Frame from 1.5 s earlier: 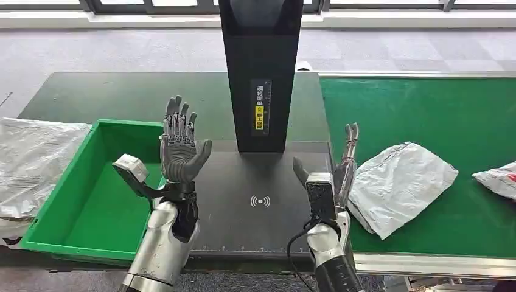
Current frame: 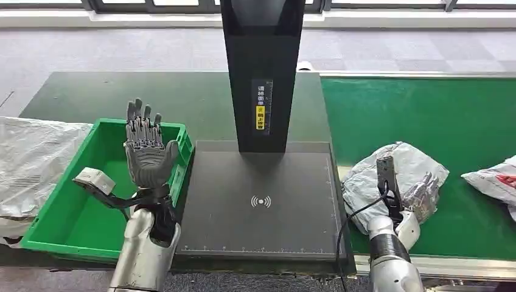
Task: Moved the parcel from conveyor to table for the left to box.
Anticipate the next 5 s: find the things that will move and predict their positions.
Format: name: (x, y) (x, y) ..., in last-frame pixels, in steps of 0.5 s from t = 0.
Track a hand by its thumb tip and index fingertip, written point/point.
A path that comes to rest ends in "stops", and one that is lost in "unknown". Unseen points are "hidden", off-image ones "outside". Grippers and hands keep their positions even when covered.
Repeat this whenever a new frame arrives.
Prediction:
crumpled parcel bag with red and black print: (498, 185) (497, 186) (496, 186) (494, 188) (493, 189) (492, 190) (491, 191) (490, 192) (489, 193) stops
left robot hand: (174, 142)/(159, 114) (175, 142)/(159, 114) (176, 143)/(160, 115) (177, 144)/(163, 116) (178, 145)/(164, 117) (179, 145)/(164, 117) (179, 146)/(164, 118) (180, 146)/(165, 118) (180, 147)/(166, 119) (180, 147)/(167, 121) (183, 150)/(172, 123)
right robot hand: (389, 177)/(431, 173) (385, 181)/(421, 178) (382, 185)/(406, 192) (382, 188)/(395, 197) (382, 189)/(395, 199) (382, 190)/(395, 199) (382, 190)/(395, 199) (383, 190)/(396, 199) (384, 194)/(398, 198) (386, 198)/(401, 197) (383, 185)/(398, 181)

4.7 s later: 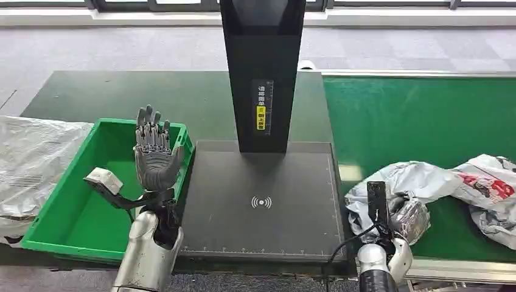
plain white parcel bag: (397, 195) (391, 166) (386, 137) (322, 159) (277, 168) (254, 161) (245, 178) (244, 183) stops
crumpled parcel bag with red and black print: (489, 194) (484, 194) (479, 195) (475, 196) (471, 196) (468, 196) (465, 196) (462, 196) (459, 197) (456, 197) (452, 198)
left robot hand: (181, 148)/(168, 121) (185, 151)/(175, 125) (190, 154)/(183, 129) (191, 154)/(184, 130) (190, 153)/(183, 130) (190, 153)/(182, 130) (189, 152)/(180, 129) (189, 152)/(178, 129) (189, 150)/(174, 129) (235, 169)/(218, 127) (268, 188)/(255, 134)
right robot hand: (387, 199)/(402, 196) (380, 175)/(395, 170) (374, 151)/(388, 145) (318, 157)/(330, 154) (275, 162)/(291, 148) (248, 161)/(273, 125) (244, 158)/(284, 107) (255, 151)/(302, 99) (267, 146)/(318, 97) (327, 134)/(419, 102) (371, 128)/(494, 108)

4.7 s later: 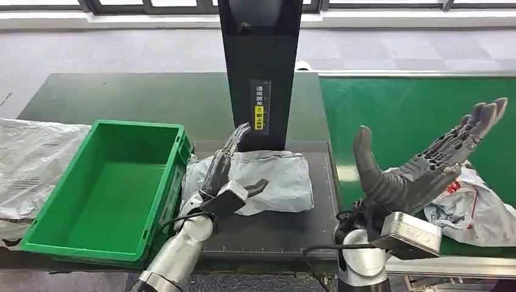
plain white parcel bag: (246, 183) (246, 183) (246, 183) (246, 183) (245, 183) (242, 179) (240, 175) (237, 170) (168, 143) (99, 116) (75, 110)
crumpled parcel bag with red and black print: (454, 198) (451, 198) (447, 198) (444, 198) (440, 198) (436, 198) (432, 198) (427, 198) (423, 198) (419, 198) (414, 198)
left robot hand: (266, 181)/(248, 125) (270, 193)/(260, 140) (270, 193)/(258, 148) (267, 190)/(257, 155) (264, 189)/(257, 156) (260, 180)/(255, 154) (256, 172)/(253, 152) (252, 163)/(252, 149) (174, 135)/(169, 120) (96, 106)/(86, 91) (73, 97)/(64, 82)
right robot hand: (364, 127)/(482, 105) (377, 128)/(502, 110) (380, 129)/(508, 112) (384, 130)/(513, 114) (387, 131)/(514, 116) (395, 133)/(514, 128) (403, 135)/(514, 139) (410, 137)/(514, 151) (410, 139)/(514, 153) stops

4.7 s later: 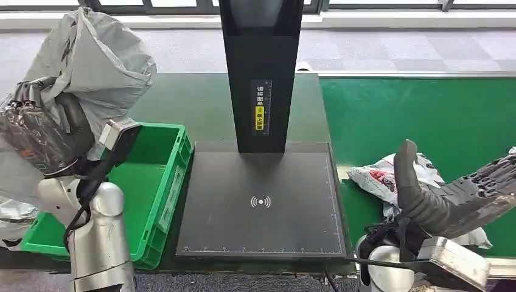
plain white parcel bag: (71, 105) (77, 114) (83, 121) (90, 126) (104, 140) (132, 163) (139, 169) stops
crumpled parcel bag with red and black print: (417, 198) (413, 198) (409, 198) (406, 198) (403, 198) (401, 198) (399, 198) (396, 198) (394, 198) (391, 199) (395, 193)
flat white parcel bag with red logo: (514, 153) (513, 156) (511, 159) (510, 162) (509, 165) (507, 168) (506, 170) (505, 172) (504, 175) (503, 177) (502, 179)
left robot hand: (64, 95)/(53, 80) (79, 98)/(71, 84) (91, 99)/(84, 87) (100, 103)/(94, 91) (116, 112)/(93, 91) (124, 124)/(77, 87) (112, 127)/(50, 91) (137, 140)/(105, 106) (169, 150)/(159, 116) (176, 153)/(166, 117) (180, 155)/(169, 120)
right robot hand: (409, 142)/(514, 156) (406, 142)/(513, 155) (404, 141)/(513, 154) (403, 141)/(511, 153) (396, 142)/(508, 145) (389, 143)/(510, 134) (369, 145)/(474, 119) (373, 165)/(442, 146) (383, 179)/(433, 172) (385, 182)/(430, 180) (392, 178)/(429, 177)

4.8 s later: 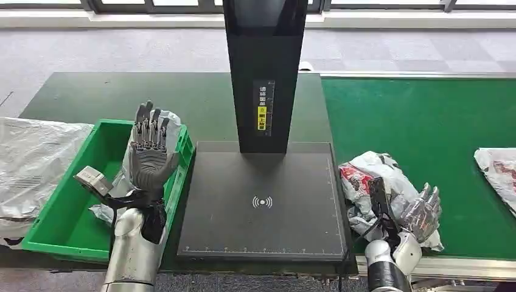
crumpled parcel bag with red and black print: (389, 199) (402, 183) (415, 167) (408, 153) (360, 147) (301, 147) (268, 160) (268, 162) (268, 164) (270, 162) (272, 161)
flat white parcel bag with red logo: (502, 178) (501, 181) (499, 184) (498, 187) (497, 190) (495, 193) (492, 196) (490, 197) (488, 198) (485, 198) (481, 198)
left robot hand: (177, 154)/(167, 119) (186, 157)/(171, 122) (196, 160)/(176, 125) (203, 162)/(180, 129) (207, 163)/(185, 132) (210, 162)/(189, 132) (214, 164)/(194, 133) (219, 166)/(200, 135) (219, 166)/(202, 136) (215, 167)/(196, 136) (211, 168)/(189, 137)
right robot hand: (385, 184)/(427, 185) (403, 169)/(433, 165) (421, 154)/(439, 146) (427, 140)/(439, 127) (389, 131)/(398, 116) (313, 132)/(317, 115) (265, 146)/(277, 130) (255, 153)/(271, 131) (245, 162)/(264, 131) (264, 153)/(296, 111) (284, 144)/(327, 90)

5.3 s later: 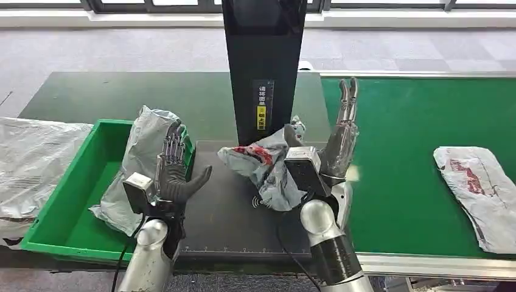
crumpled parcel bag with red and black print: (272, 165) (284, 184) (285, 185) (285, 185) (286, 185) (285, 188) (283, 193) (267, 183) (200, 127) (126, 125) (105, 152)
flat white parcel bag with red logo: (479, 198) (476, 198) (472, 198) (468, 198) (465, 198) (461, 198) (458, 198) (455, 198) (451, 198) (448, 198) (445, 198)
left robot hand: (210, 168)/(183, 136) (210, 168)/(182, 136) (235, 168)/(205, 127) (277, 176)/(260, 120) (289, 176)/(280, 126) (287, 177)/(283, 148) (288, 179)/(285, 165) (268, 170)/(264, 156) (188, 128)/(170, 105) (123, 117)/(88, 94) (110, 136)/(78, 113)
right robot hand: (288, 127)/(343, 81) (294, 122)/(352, 78) (316, 115)/(402, 74) (359, 115)/(480, 89) (380, 115)/(512, 101) (385, 115)/(510, 109) (386, 115)/(510, 111) (386, 116)/(510, 111) (387, 122)/(511, 116) (393, 124)/(512, 124) (399, 127)/(515, 132)

